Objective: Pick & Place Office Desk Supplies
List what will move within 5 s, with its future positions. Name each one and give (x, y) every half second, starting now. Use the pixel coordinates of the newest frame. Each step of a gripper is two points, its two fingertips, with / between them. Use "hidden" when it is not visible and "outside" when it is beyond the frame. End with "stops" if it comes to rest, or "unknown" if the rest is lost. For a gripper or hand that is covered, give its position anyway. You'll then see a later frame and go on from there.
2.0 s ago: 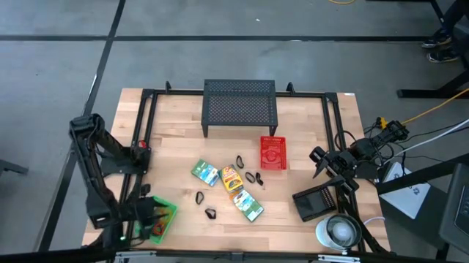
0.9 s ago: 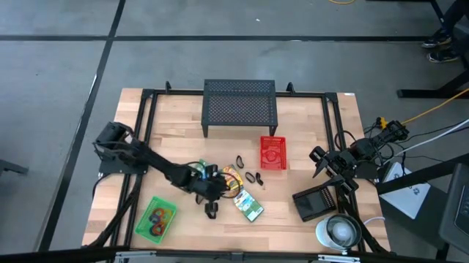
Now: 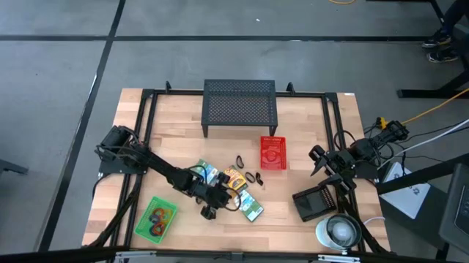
orange cable tie loop: (236, 193) (237, 193) hidden hidden (215, 213) hidden (160, 212) (160, 221) (160, 226) stops
robot's left gripper: (232, 195)/(229, 200) (234, 193)/(232, 198) (236, 196)/(234, 199) (229, 206)/(229, 207) (212, 211)/(211, 212) (184, 217)/(184, 217) (159, 216)/(159, 216) (154, 227)/(154, 229) (161, 215)/(162, 222) (187, 202)/(188, 208) (216, 205)/(215, 210)
robot's right gripper: (318, 184)/(311, 176) (318, 184)/(311, 176) (317, 184)/(310, 176) (318, 185)/(310, 176) (317, 185)/(310, 177) (316, 184)/(309, 176) (316, 183)/(309, 175) (316, 183)/(309, 175) (314, 183)/(308, 174) (321, 172)/(314, 163) (311, 161)/(308, 152)

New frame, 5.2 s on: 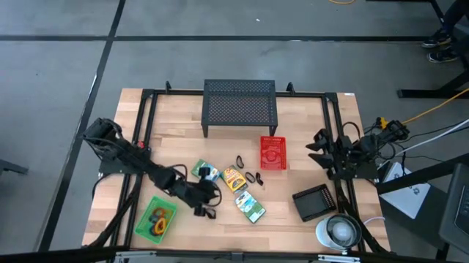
robot's left gripper: (218, 196)/(217, 200) (222, 187)/(221, 192) (217, 184)/(216, 189) (204, 196)/(203, 201) (201, 200)/(201, 205) stops
robot's right gripper: (309, 155)/(306, 147) (292, 152)/(292, 144) (260, 164)/(263, 156) (242, 178)/(244, 170) (241, 181)/(244, 173) (253, 187)/(257, 180) (262, 183)/(267, 177) (257, 184)/(262, 178) (259, 181)/(260, 181) (246, 185)/(246, 185) (272, 158)/(272, 158)

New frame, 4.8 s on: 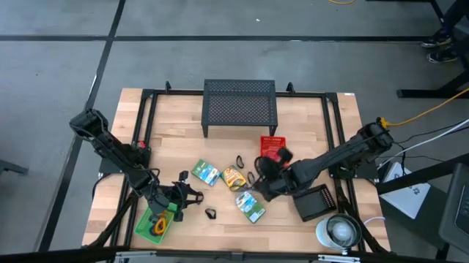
robot's right gripper: (263, 164)/(263, 164) (272, 155)/(273, 154) (267, 158)/(275, 151) (270, 158)/(273, 155) (258, 161)/(263, 154) (239, 170)/(244, 162) (238, 169)/(243, 161) (237, 167)/(243, 161) (239, 162)/(239, 161) (253, 149)/(254, 149) (271, 153)/(272, 152)

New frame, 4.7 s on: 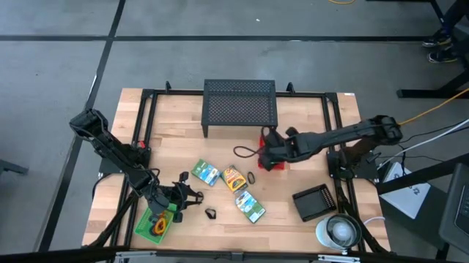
robot's right gripper: (271, 146)/(272, 146) (271, 155)/(274, 152) (265, 159)/(274, 149) (250, 183)/(255, 175) (250, 186)/(256, 179) (249, 182)/(256, 175) (252, 181)/(254, 179) (247, 180)/(247, 180) (261, 161)/(261, 161) (272, 154)/(272, 154) (270, 153)/(276, 146)

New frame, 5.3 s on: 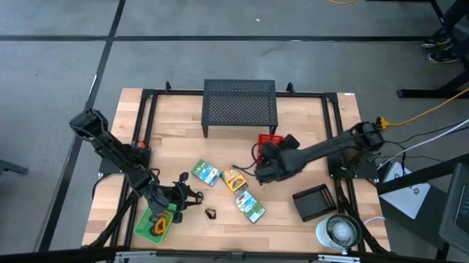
black cable tie loop: (199, 197) (199, 197) (199, 197) (199, 197) (199, 197) (204, 195) (221, 184) (239, 167) (254, 154) (267, 151) (265, 152)
robot's left gripper: (200, 202)/(199, 207) (200, 202)/(199, 206) (201, 204)/(200, 209) (198, 202)/(197, 207) (198, 203)/(197, 210) (199, 204)/(198, 208) (213, 206)/(213, 206) (240, 174)/(240, 174) (259, 165)/(258, 165) (269, 157)/(269, 157) (267, 157)/(267, 158)
robot's right gripper: (267, 153)/(276, 145) (273, 198)/(277, 182) (291, 222)/(291, 203) outside/(301, 257) outside/(292, 249) outside/(292, 248) outside/(292, 248) (299, 261)/(288, 244) stops

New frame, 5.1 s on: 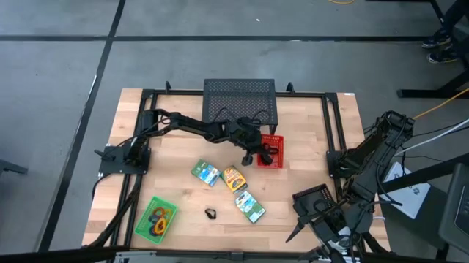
black cable tie loop: (210, 213) (210, 213) (210, 213) (210, 213) (210, 213) (210, 213) (210, 213) (210, 214) (224, 205) (245, 189) (254, 172)
robot's left gripper: (267, 157)/(267, 157) (269, 156)/(267, 163) (264, 157)/(262, 165) (269, 157)/(266, 165) (238, 186)/(234, 195) (222, 200)/(221, 209) (209, 205)/(208, 214) (211, 206)/(210, 214) (220, 207)/(220, 207) (250, 181)/(250, 181) (259, 165)/(259, 165)
robot's right gripper: (297, 260)/(286, 243) (297, 260)/(286, 243) (297, 260)/(286, 242) (296, 259)/(286, 242) (337, 236)/(324, 221) (344, 232)/(329, 222) (348, 226)/(333, 217) (347, 226)/(332, 216) (346, 226)/(332, 217) (342, 224)/(328, 214) (341, 224)/(327, 215)

